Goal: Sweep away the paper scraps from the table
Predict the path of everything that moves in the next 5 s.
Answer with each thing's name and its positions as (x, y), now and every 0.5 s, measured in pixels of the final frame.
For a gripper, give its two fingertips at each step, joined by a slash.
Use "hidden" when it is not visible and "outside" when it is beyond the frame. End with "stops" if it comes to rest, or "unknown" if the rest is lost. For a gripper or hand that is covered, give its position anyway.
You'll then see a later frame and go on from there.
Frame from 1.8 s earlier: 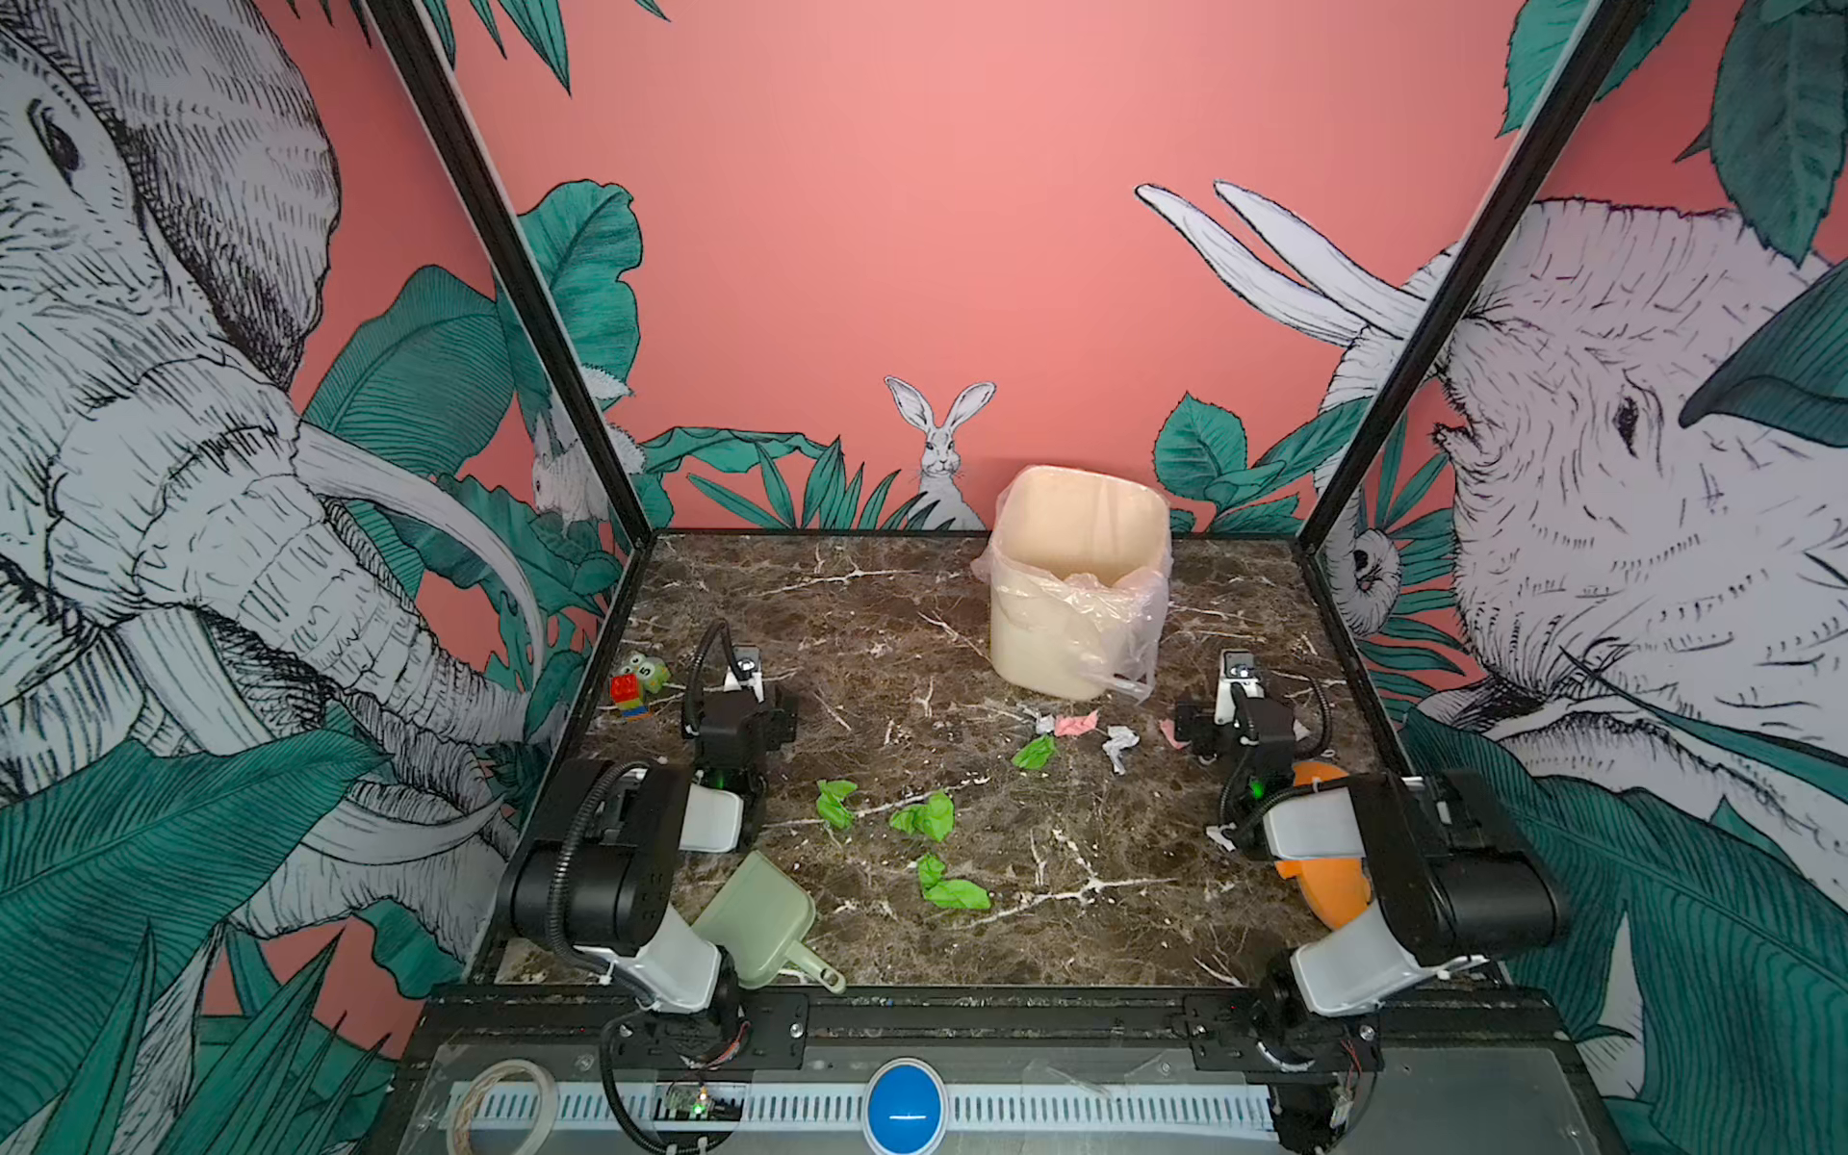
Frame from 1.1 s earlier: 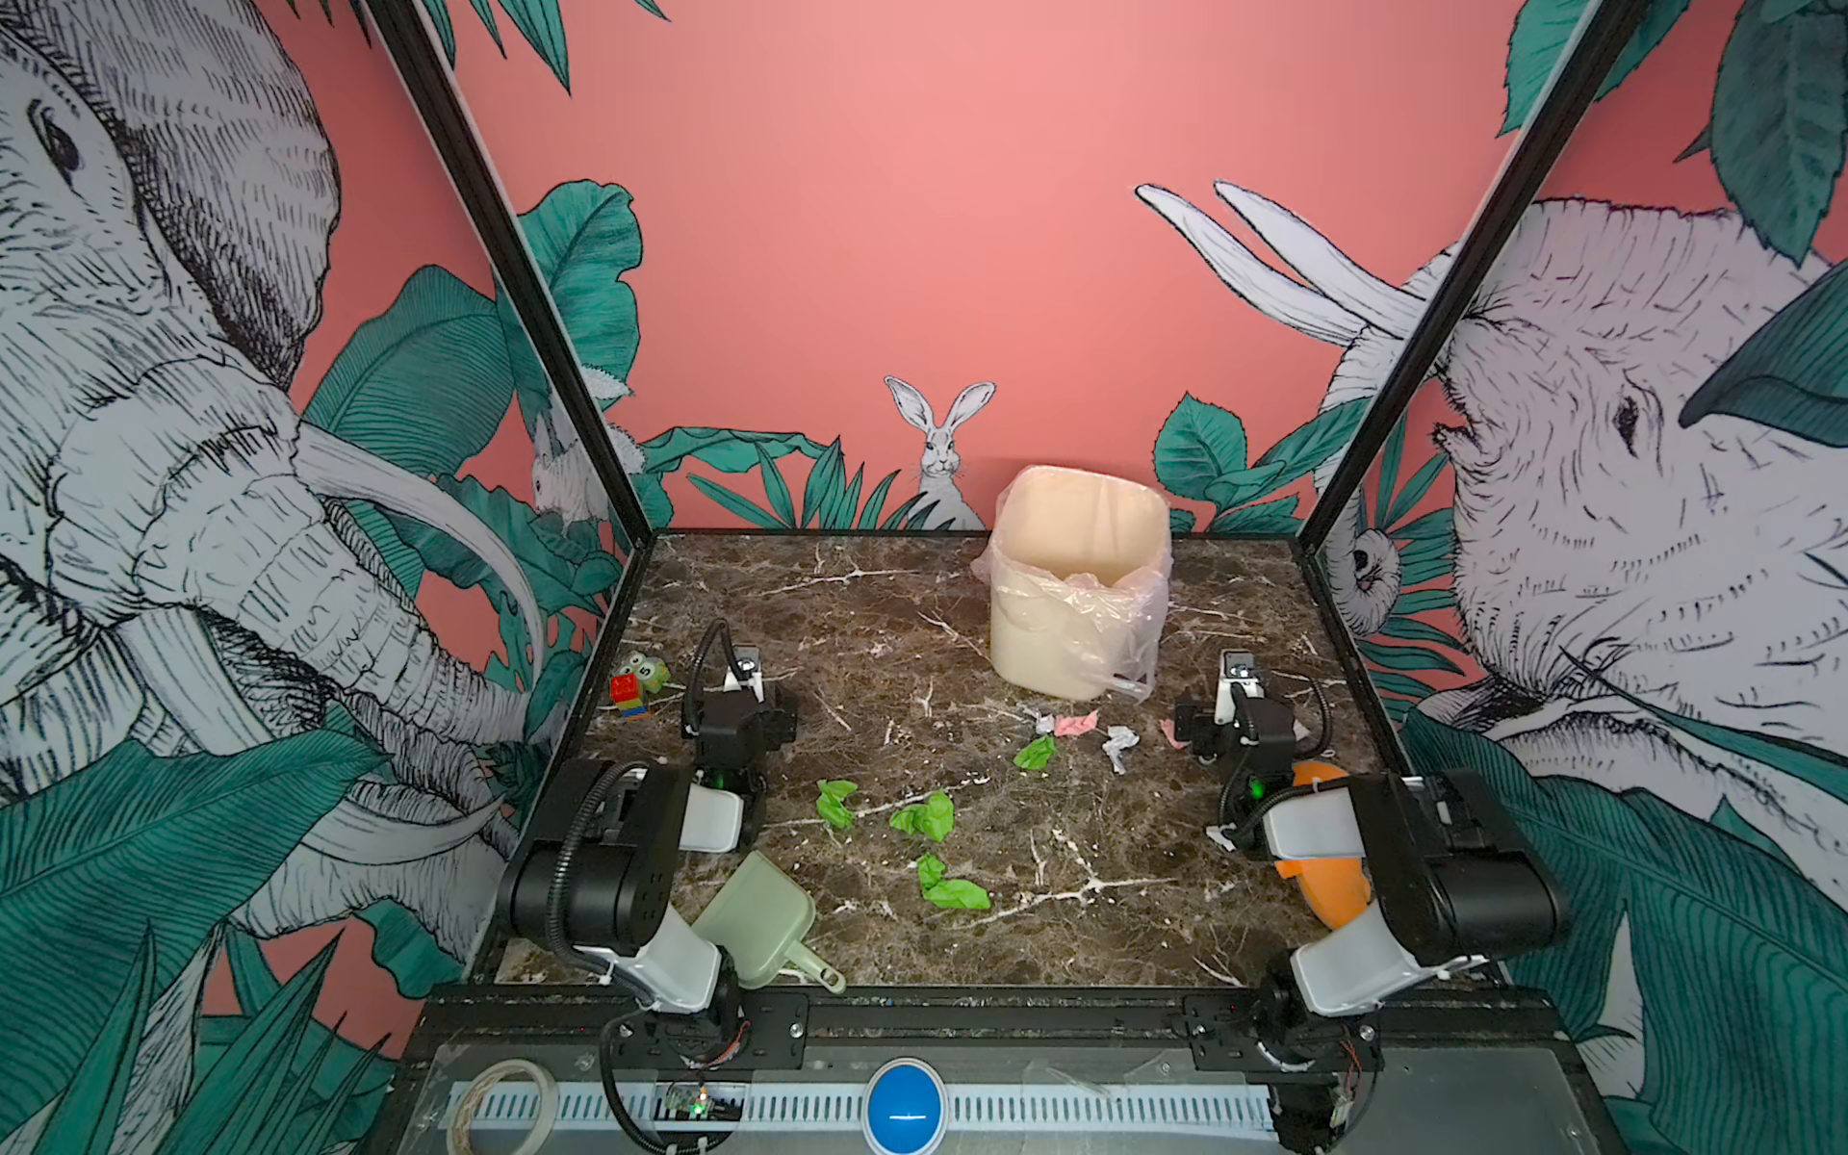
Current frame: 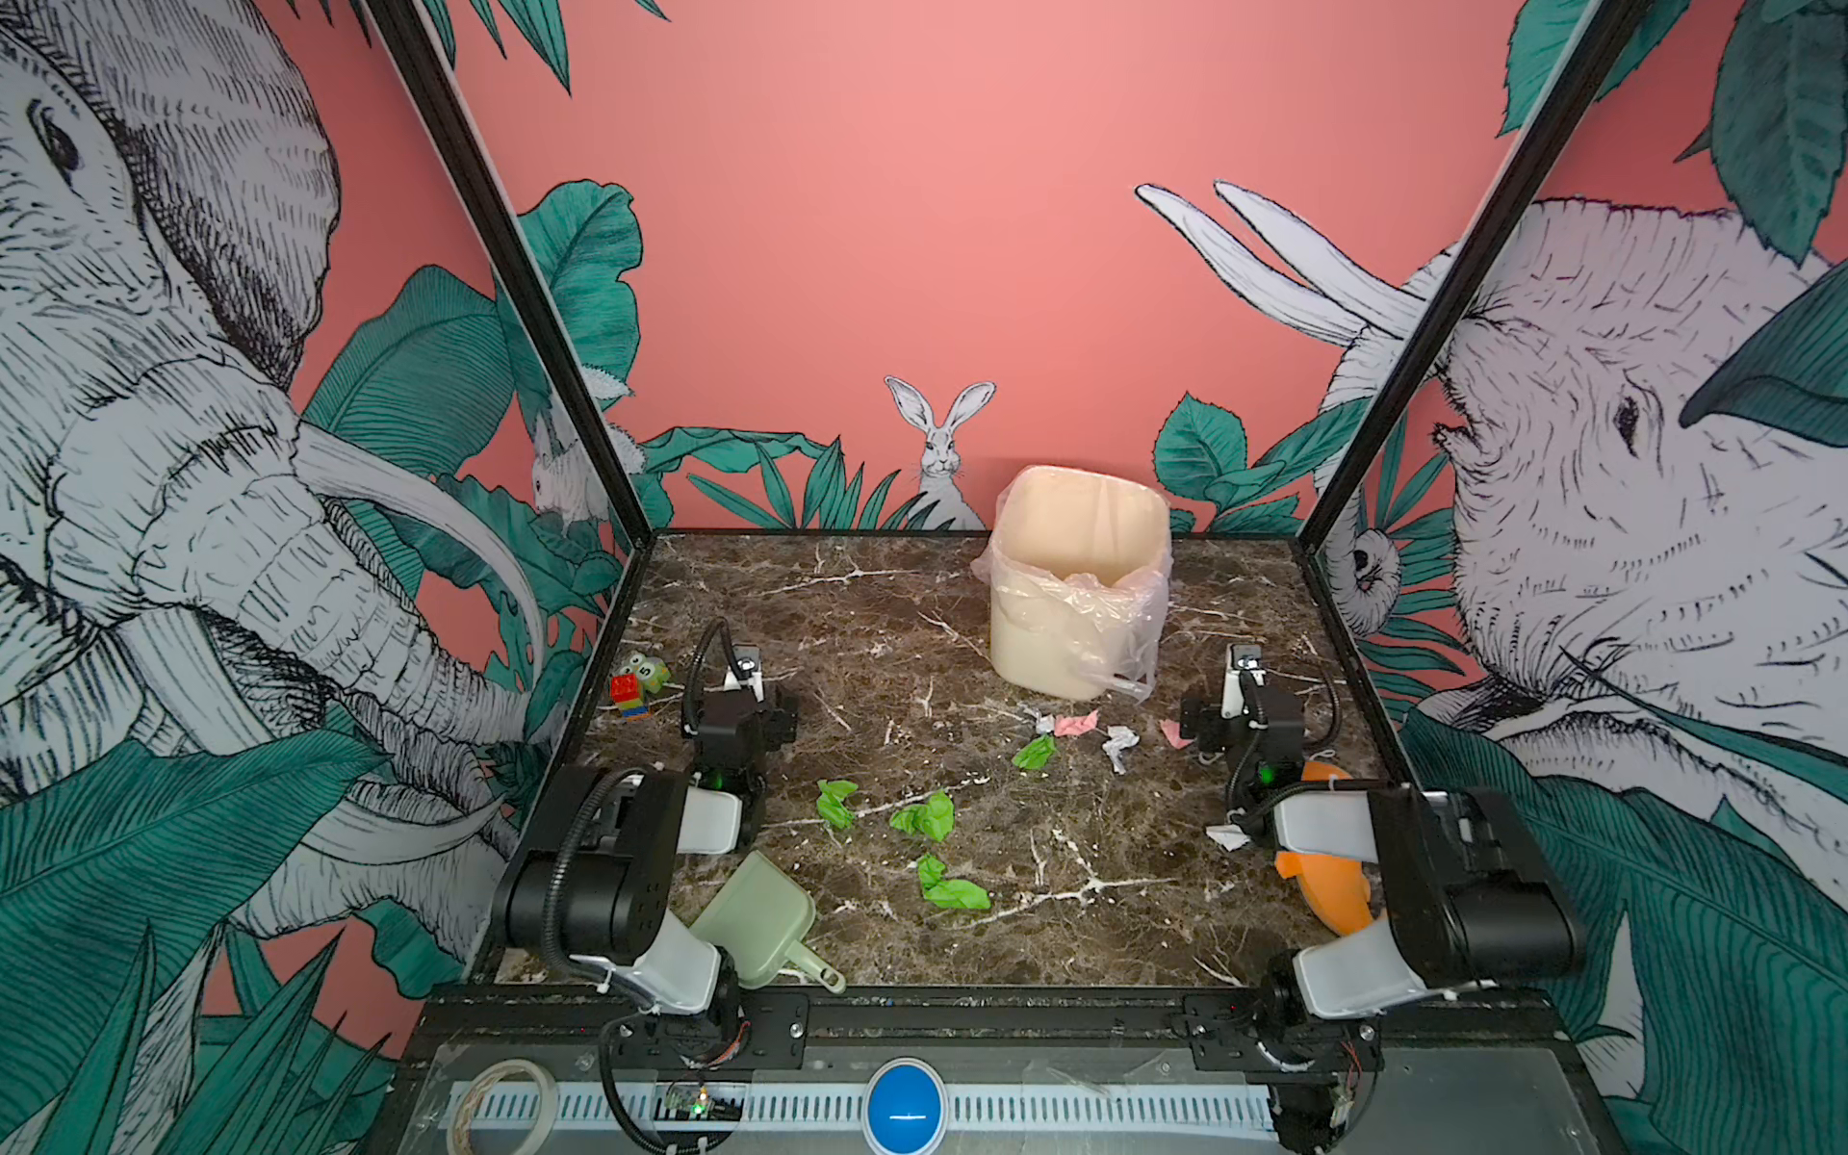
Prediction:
beige bin with plastic liner: (1077, 580) (1077, 580) (1077, 580) (1077, 580) (1018, 572) (970, 566) stops
robot's left gripper: (706, 686)/(776, 687) (711, 625)/(787, 631) (751, 637)/(824, 649) (753, 637)/(827, 649) (749, 639)/(824, 650) (755, 570)/(832, 579) (840, 492)/(901, 502) (873, 496)/(910, 500) (880, 517)/(908, 521) stops
robot's right gripper: (1192, 687)/(1262, 688) (1232, 604)/(1310, 617) (1201, 508)/(1269, 525) (1118, 536)/(1169, 559) (1037, 540)/(1082, 562) (997, 543)/(1044, 558) (1058, 511)/(1116, 521) (1069, 552)/(1128, 562) (1106, 567)/(1167, 580) (1153, 624)/(1211, 647) (1155, 623)/(1213, 646)

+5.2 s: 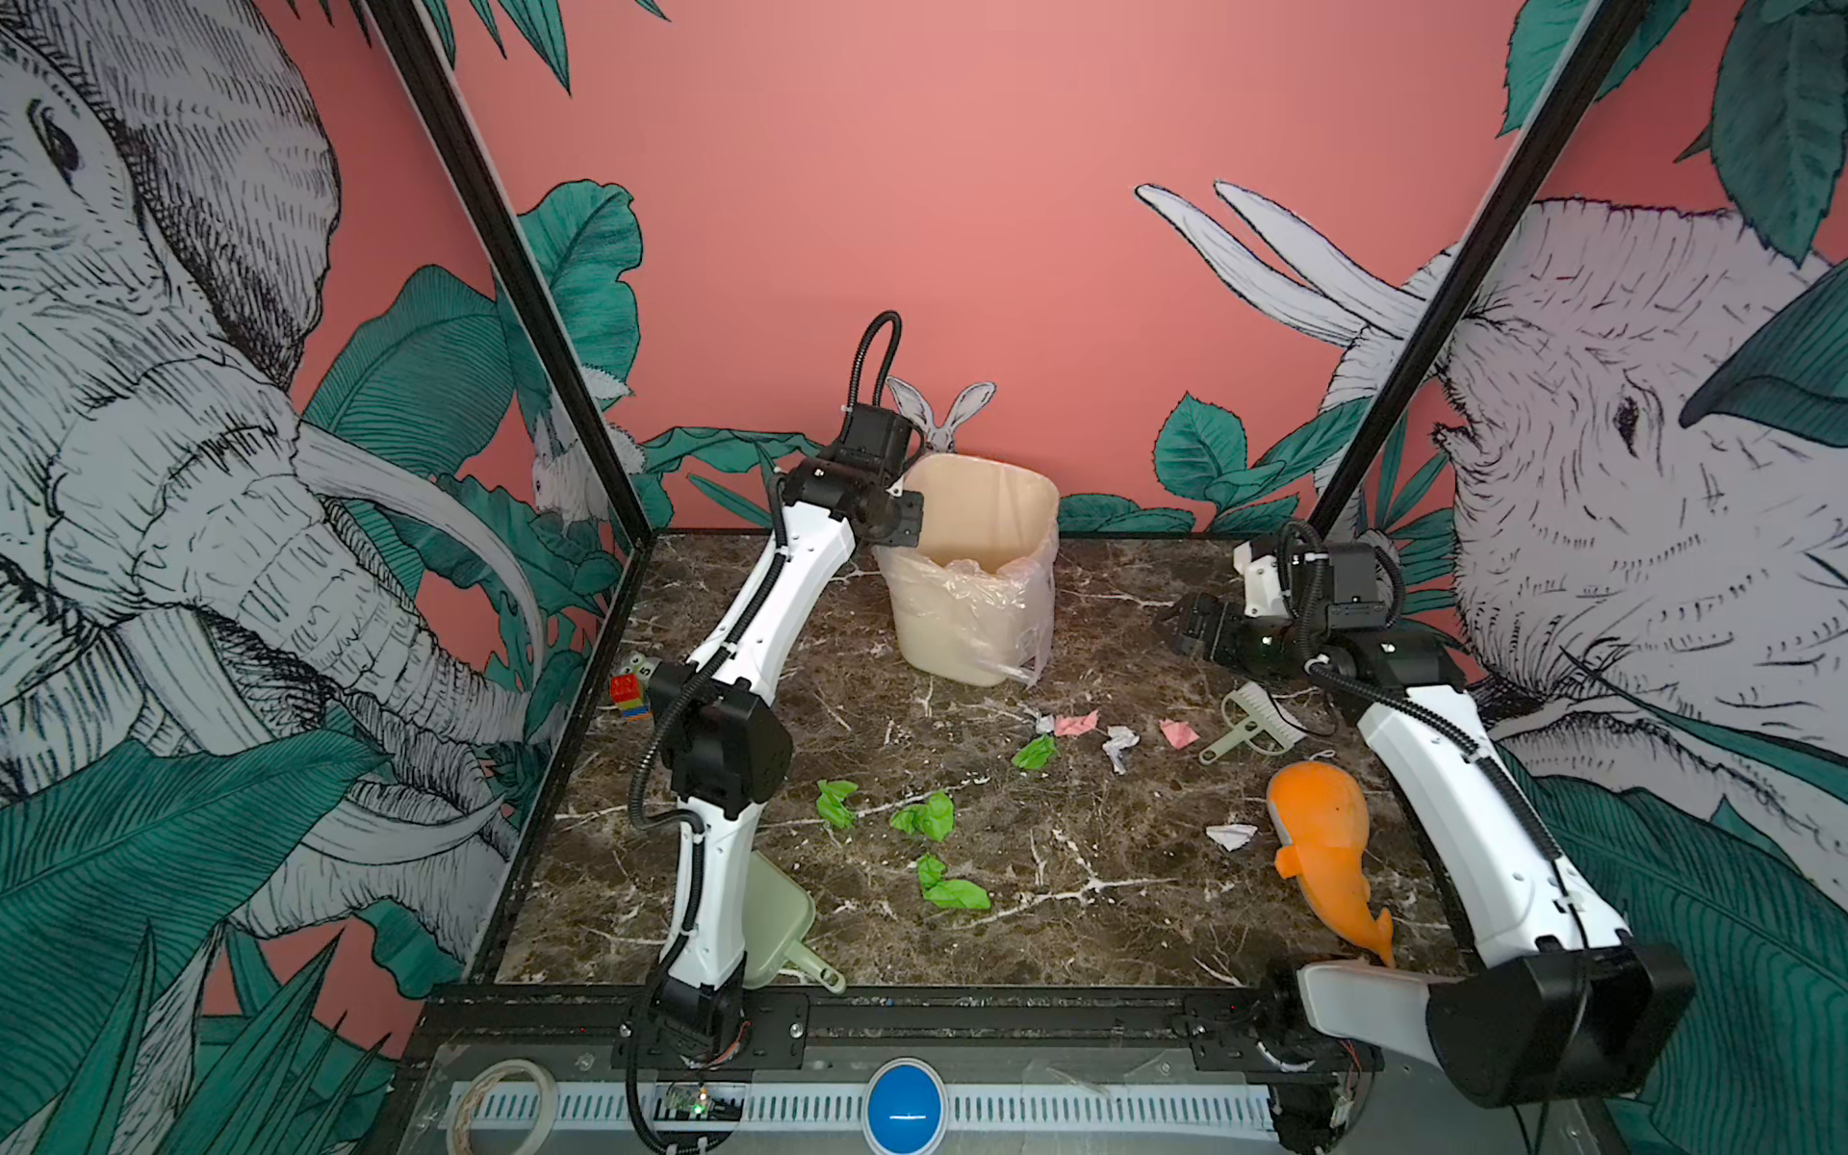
beige bin with plastic liner: (970, 566) (962, 563) (878, 589) (835, 592) stops
robot's left gripper: (888, 523)/(893, 523) (879, 529)/(879, 529) (786, 568)/(787, 568) (735, 581)/(735, 581) (738, 578)/(738, 578) (725, 573)/(753, 564) (697, 576)/(764, 559) (672, 615)/(760, 602) (695, 747)/(784, 742) (729, 878)/(794, 875) (788, 925)/(821, 925)
robot's right gripper: (1156, 622)/(1214, 646) (1158, 621)/(1216, 645) (1156, 620)/(1213, 643) (1152, 616)/(1207, 640) (1152, 616)/(1207, 640) (1152, 616)/(1207, 640) (1141, 626)/(1200, 644) (1146, 665)/(1212, 677) (1155, 703)/(1224, 715) (1162, 713)/(1232, 728) (1176, 718)/(1248, 735)

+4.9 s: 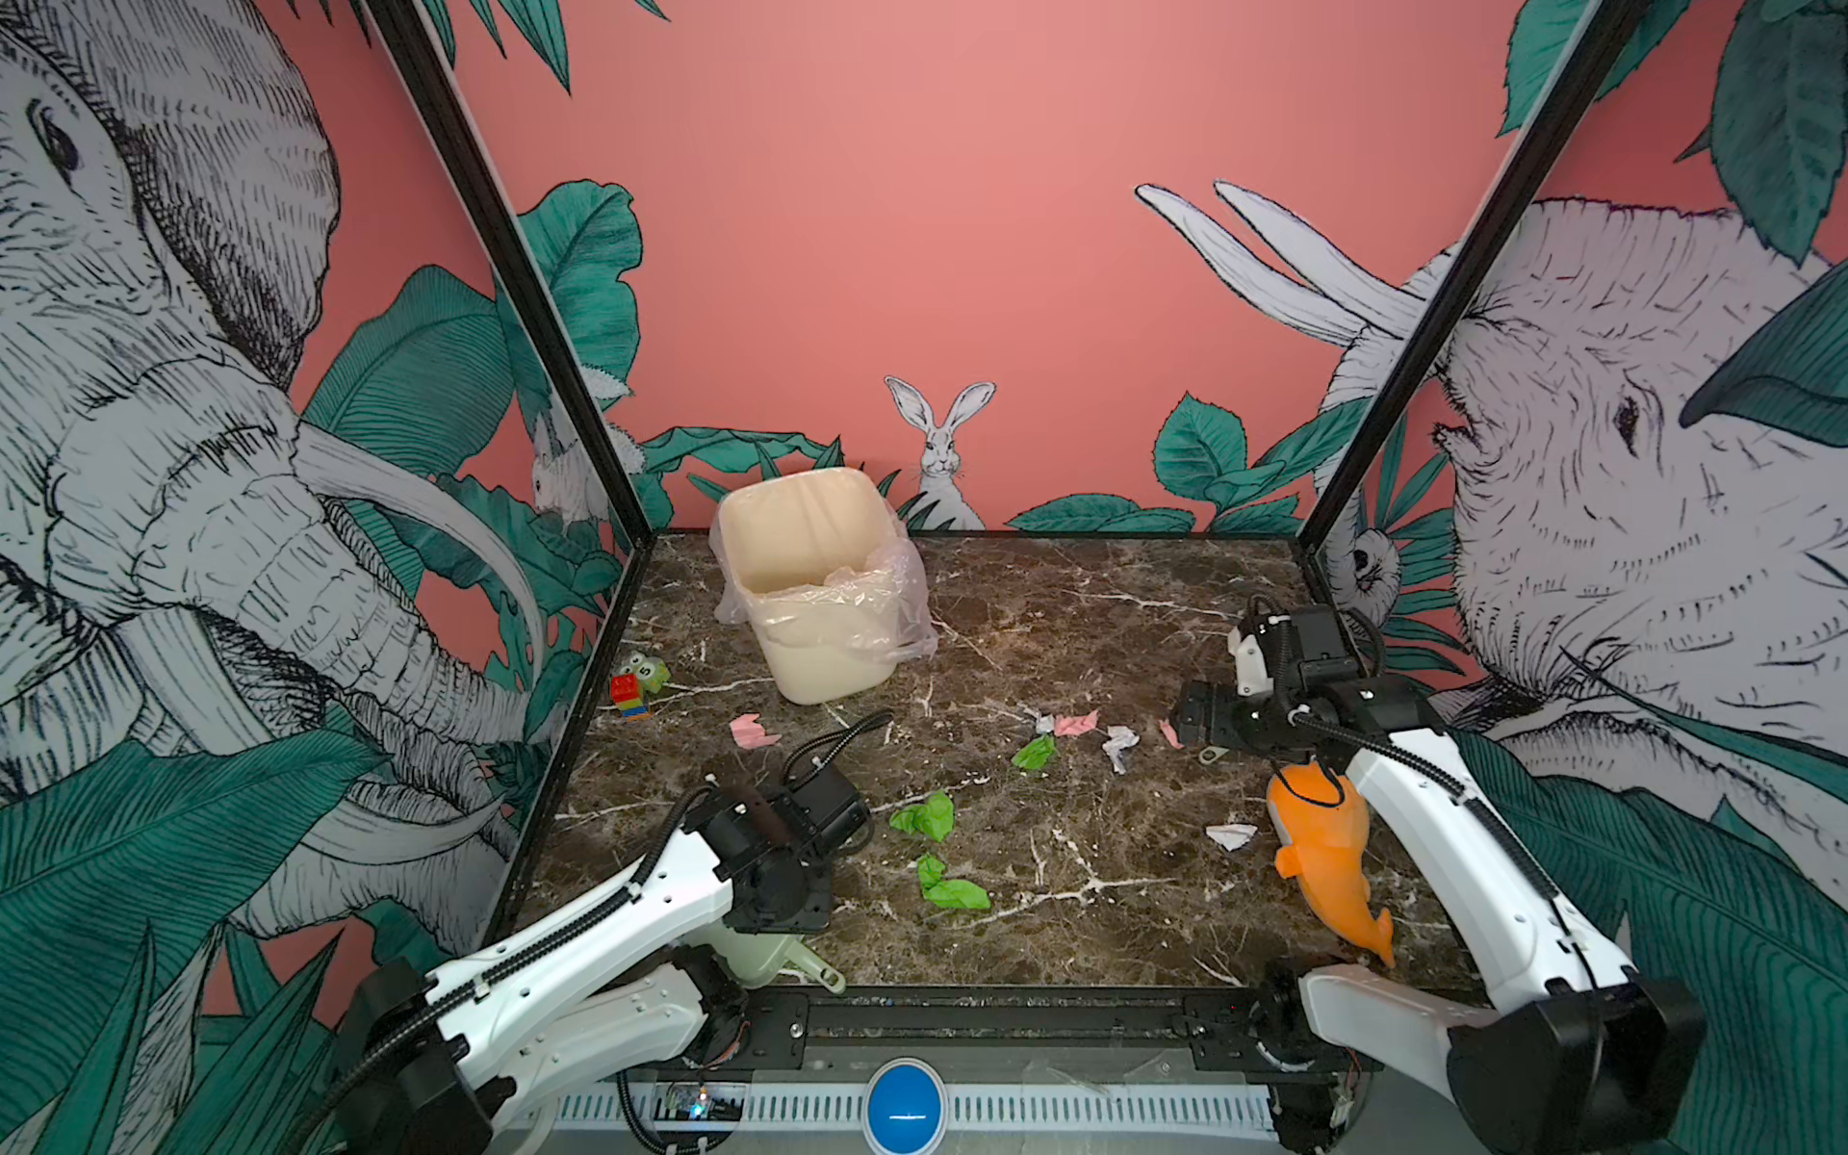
pale green dustpan: (759, 921) (745, 928) (726, 920) (722, 918) (722, 918) (722, 918) (721, 916) (719, 906) (741, 857) (812, 786) (976, 820)
robot's left gripper: (774, 917)/(813, 917) (806, 935)/(832, 936) (771, 893)/(797, 891) (775, 849)/(835, 829) (770, 932)/(806, 880) (773, 944)/(794, 890) (785, 928)/(802, 885) (789, 918)/(798, 897) (790, 899)/(795, 887) (822, 852)/(833, 845) (926, 887)/(938, 891)
robot's right gripper: (1173, 717)/(1245, 734) (1180, 721)/(1253, 739) (1179, 724)/(1252, 741) (1180, 725)/(1252, 743) (1178, 730)/(1249, 745) (1178, 729)/(1249, 744) (1177, 725)/(1249, 739) (1179, 724)/(1250, 738) (1177, 723)/(1248, 737) (1162, 724)/(1228, 736) (1092, 730)/(1141, 728)

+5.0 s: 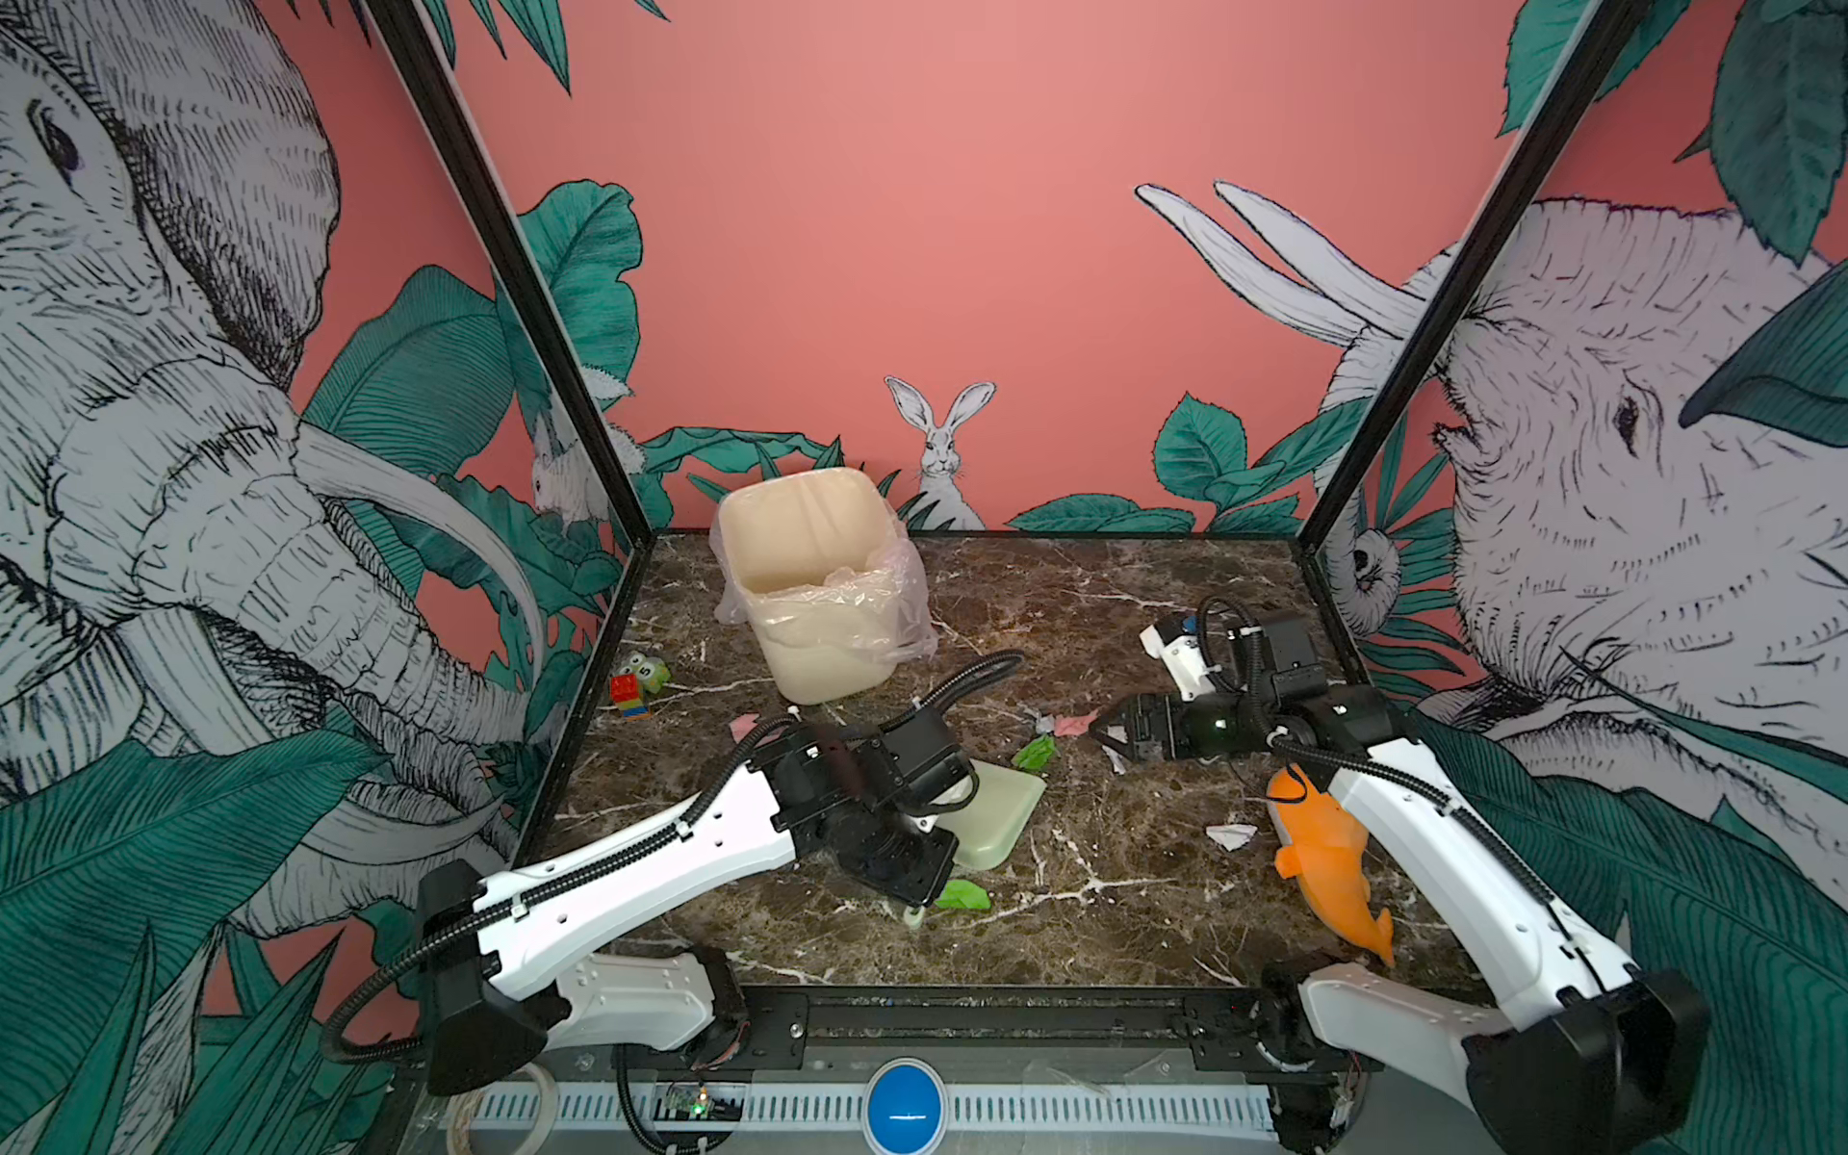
pale green dustpan: (976, 820) (1016, 800) (1045, 783) (1058, 782) (1075, 777) (1079, 755) (1077, 738) (1067, 735) (1056, 742) (1045, 752) (1034, 762)
robot's left gripper: (926, 887)/(938, 891) (939, 841)/(946, 852) (965, 814)/(970, 825) (973, 810)/(977, 822) (943, 775)/(973, 832) (1000, 755)/(1038, 838) (1038, 717)/(1075, 794) (1048, 723)/(1068, 770) (1057, 730)/(1067, 757) (1040, 730)/(1042, 737) (1017, 747)/(1018, 751)
robot's right gripper: (1092, 730)/(1141, 728) (1079, 738)/(1104, 744) (1068, 743)/(1087, 753) (1056, 758)/(1059, 759) (1071, 757)/(1071, 757) (1095, 735)/(1095, 735) (1073, 718)/(1073, 718) (1066, 717)/(1066, 718) (1062, 714)/(1063, 714) (1065, 709)/(1071, 729) (1107, 687)/(1122, 721)

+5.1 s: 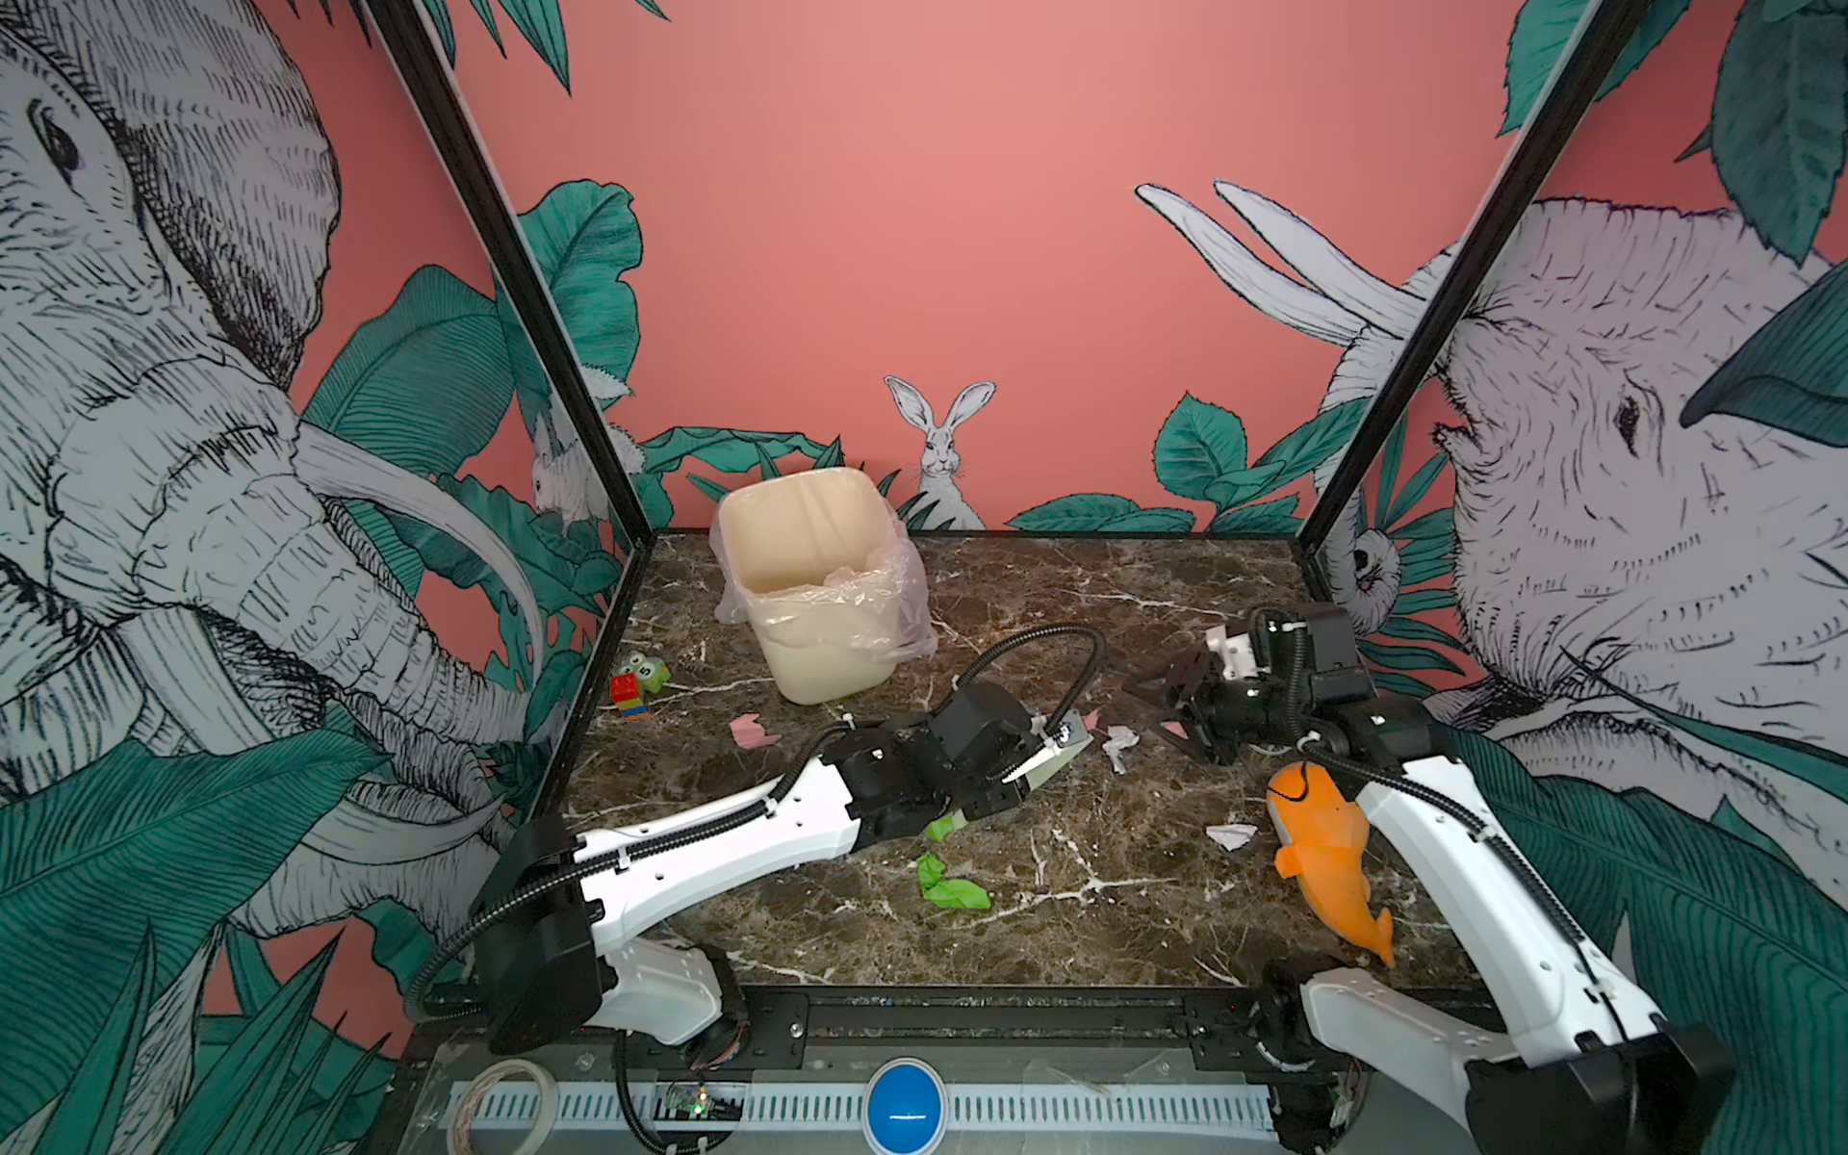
pale green dustpan: (1034, 762) (1089, 823) (1103, 852) (1089, 866) stops
green brush with white bristles: hidden (1256, 722) (1256, 722) (1256, 722) (1256, 722) (1256, 722) (1256, 722) (1256, 722) (1253, 705) (1179, 635) (1071, 612)
robot's left gripper: (1015, 746)/(1017, 749) (1078, 794)/(1078, 797) (1101, 821)/(1102, 825) (1086, 797)/(1098, 831) (1061, 715)/(1095, 778) (968, 708)/(1021, 757) (948, 701)/(1004, 748) (937, 701)/(996, 747) (924, 696)/(985, 738) (922, 674)/(988, 706) (958, 629)/(1017, 646)
robot's right gripper: (1127, 687)/(1145, 720) (1207, 724)/(1236, 757) (1207, 740)/(1239, 771) (1206, 743)/(1238, 775) (1192, 739)/(1231, 764) (1209, 731)/(1240, 751) (1209, 739)/(1232, 757) (1215, 742)/(1223, 749) (1223, 732)/(1230, 737) (1185, 670)/(1193, 672) (1086, 675)/(1094, 674)

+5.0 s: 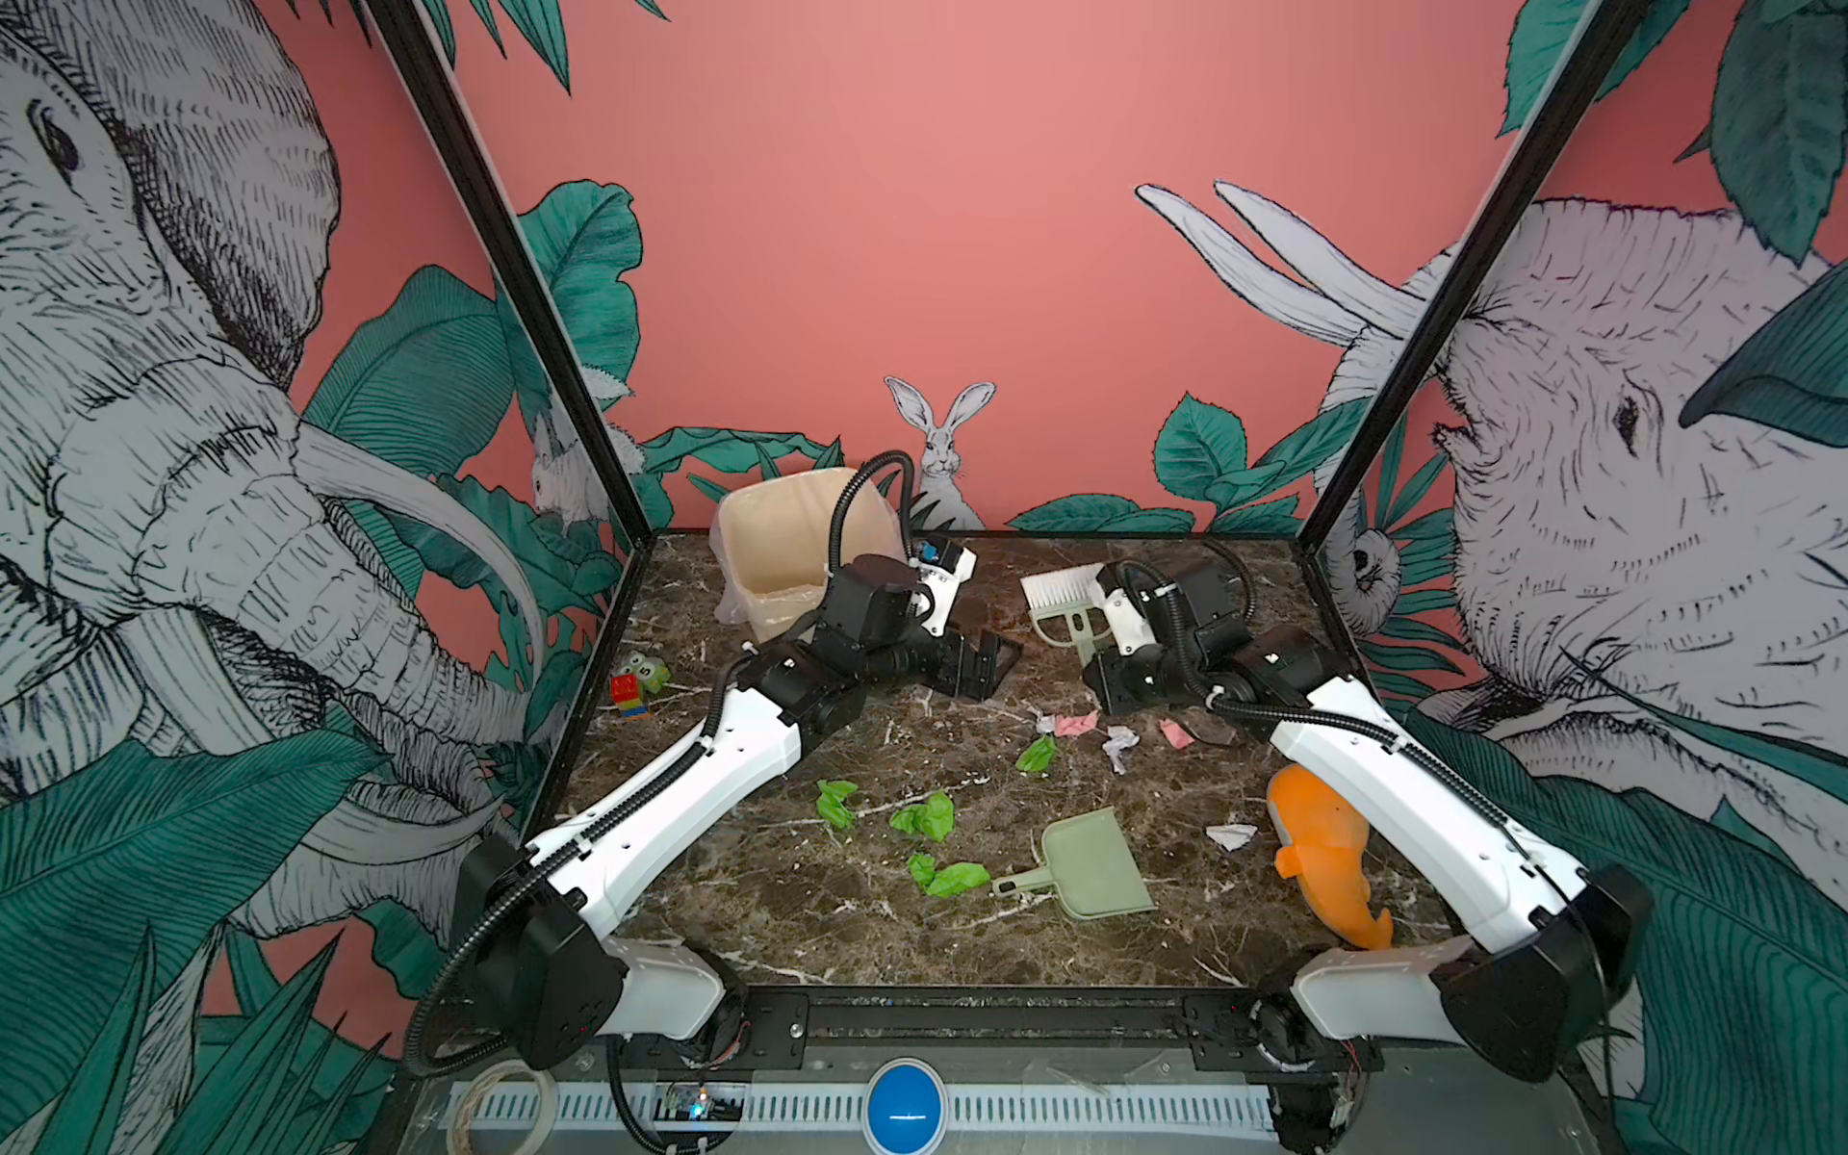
green brush with white bristles: (1071, 612) (1022, 606) (1016, 601) (1021, 598) (1021, 565) (1020, 524) (1019, 491) stops
robot's left gripper: (958, 629)/(1017, 646) (974, 600)/(1017, 603) (993, 609)/(1019, 609) (1018, 613)/(1021, 613) (976, 578)/(979, 577) (1012, 522)/(1015, 521) (1013, 499)/(1015, 499) stops
robot's right gripper: (1086, 675)/(1094, 674) (1040, 683)/(1047, 680) (1035, 678)/(1043, 675) (1037, 678)/(1044, 675) (1089, 612)/(1115, 625) (1083, 551)/(1076, 566) (1080, 549)/(1072, 559) stops

